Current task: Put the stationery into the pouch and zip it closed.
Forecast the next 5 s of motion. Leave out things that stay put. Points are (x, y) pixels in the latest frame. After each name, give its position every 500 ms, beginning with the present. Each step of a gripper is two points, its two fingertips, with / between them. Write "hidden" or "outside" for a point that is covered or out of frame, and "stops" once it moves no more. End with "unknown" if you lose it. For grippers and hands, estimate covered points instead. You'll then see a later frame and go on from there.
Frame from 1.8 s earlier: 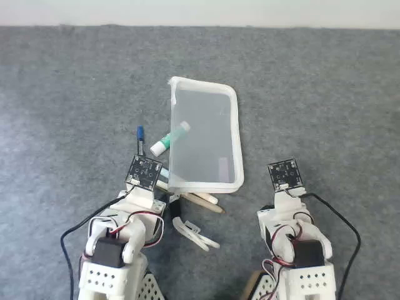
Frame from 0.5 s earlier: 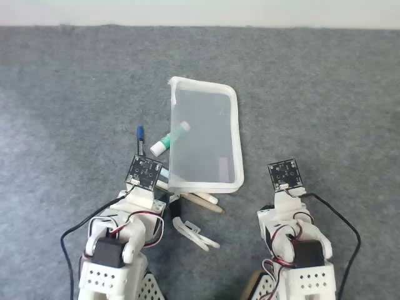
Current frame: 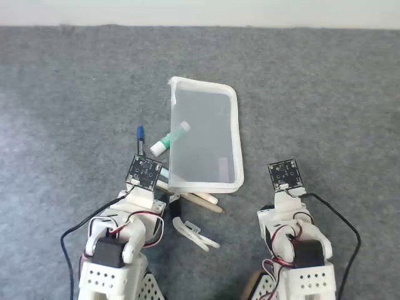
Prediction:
left gripper: (154, 191)/(166, 194) (154, 191)/(166, 194) (154, 191)/(166, 194) (138, 189)/(150, 191) (122, 188)/(134, 188) (112, 186)/(125, 185) (106, 184)/(119, 182) (102, 182)/(115, 180) stops
right gripper: (266, 206)/(273, 204) (266, 206)/(273, 204) (266, 206)/(273, 204) (261, 196)/(267, 194) (255, 186)/(261, 183) (235, 192)/(243, 186) (207, 208)/(217, 198) (181, 224)/(194, 210) (181, 233)/(193, 217) (186, 235)/(196, 221) (199, 228)/(207, 219)

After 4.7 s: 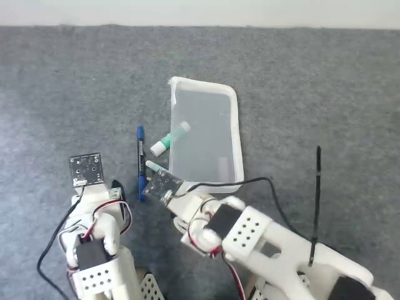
translucent white zipper pouch: (204, 138) (205, 138) (206, 139) (209, 139) (213, 140) (215, 140) (215, 140) (215, 138) (215, 135) (214, 131) (215, 130)
right gripper: (188, 234)/(197, 223) (207, 224)/(213, 216) (225, 214)/(230, 209) (242, 211)/(248, 206) (258, 209)/(267, 202) (251, 201)/(262, 193) (228, 197)/(240, 187) (220, 193)/(232, 183) (221, 188)/(233, 179) (223, 184)/(233, 175) (216, 191)/(227, 180)

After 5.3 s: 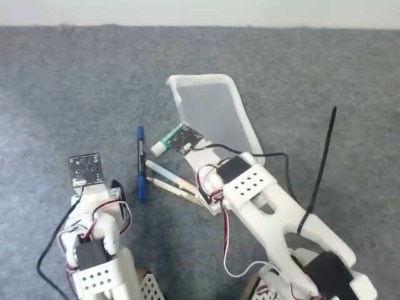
translucent white zipper pouch: (215, 129) (216, 130) (218, 128) (220, 126) (220, 126) (220, 126) (220, 126) (220, 122) (221, 118) (220, 115) (219, 113)
left gripper: (101, 182)/(114, 180) (101, 182)/(114, 180) (101, 182)/(114, 180) (101, 182)/(114, 180) (101, 182)/(114, 180) (101, 182)/(114, 180) (101, 182)/(114, 180) (101, 181)/(114, 179) (101, 180)/(113, 178) (94, 169)/(107, 166) (97, 153)/(115, 151)
right gripper: (212, 198)/(224, 186) (211, 197)/(224, 185) (215, 192)/(226, 181) (219, 190)/(229, 180) (221, 197)/(233, 186) (219, 202)/(231, 190) (220, 199)/(227, 191) (220, 192)/(226, 185) (219, 185)/(224, 180) (216, 176)/(220, 171) (210, 168)/(215, 163)

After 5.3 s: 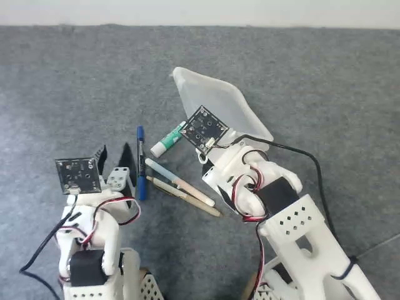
translucent white zipper pouch: (219, 114) (218, 118) (218, 122) (216, 125) (215, 126) (203, 127) (192, 126) (183, 123) (174, 124) (171, 125) (172, 127)
left gripper: (105, 145)/(127, 142) (127, 145)/(155, 151) (149, 146)/(183, 159) (155, 147)/(188, 162) (158, 149)/(187, 164) (149, 147)/(162, 152) (142, 145)/(146, 147) (135, 145)/(139, 146) (124, 144)/(128, 145) (117, 145)/(128, 145) (115, 145)/(143, 144)
right gripper: (208, 164)/(212, 160) (204, 170)/(209, 166) (200, 176)/(205, 171) (198, 180)/(203, 175) (195, 183)/(200, 179) (195, 182)/(200, 177) (200, 174)/(205, 170) (211, 164)/(216, 160) (223, 156)/(229, 153) (231, 153)/(237, 150) (235, 153)/(241, 149)

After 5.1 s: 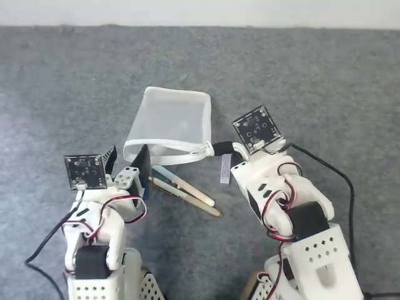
translucent white zipper pouch: (172, 127) (180, 127) (184, 135) (177, 142) (165, 142) (151, 142) (135, 142) (127, 142) stops
left gripper: (115, 146)/(146, 144) (115, 145)/(149, 144) (119, 145)/(146, 147) (125, 147)/(136, 150) (119, 148)/(125, 150) (106, 147)/(112, 149) (90, 149)/(96, 150) (82, 150)/(89, 150) stops
right gripper: (236, 152)/(241, 149) (238, 156)/(244, 152) (236, 167)/(242, 162) (231, 176)/(243, 165) (226, 175)/(249, 156) (221, 175)/(250, 152) (223, 174)/(252, 152) (220, 176)/(247, 160) (218, 174)/(242, 161) (218, 169)/(239, 159) (216, 164)/(236, 156)

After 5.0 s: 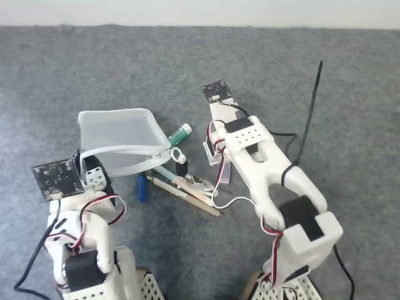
translucent white zipper pouch: (124, 142) (125, 142) (126, 142) (128, 138) (136, 129) (145, 116) (145, 100) (148, 102) (144, 100) (141, 99) (141, 99)
small purple rectangular case: (225, 167) (225, 167) (226, 167) (228, 167) (232, 166) (236, 166) (237, 165) (238, 164) (245, 162) (247, 157) (229, 146)
left gripper: (79, 150)/(86, 151) (80, 149)/(87, 150) (81, 148)/(88, 149) (81, 140)/(89, 141) (87, 123)/(94, 125) (96, 103)/(102, 106) (104, 89)/(109, 92) (107, 89)/(112, 91) (103, 90)/(108, 90) (100, 91)/(105, 89) (100, 91)/(105, 89)
right gripper: (216, 164)/(236, 156) (217, 163)/(235, 156) (218, 162)/(234, 157) (221, 161)/(234, 157) (225, 160)/(236, 157) (230, 159)/(240, 156) (231, 159)/(241, 156) (232, 158)/(242, 156) (239, 156)/(249, 154) (242, 154)/(251, 150) (228, 151)/(231, 141)

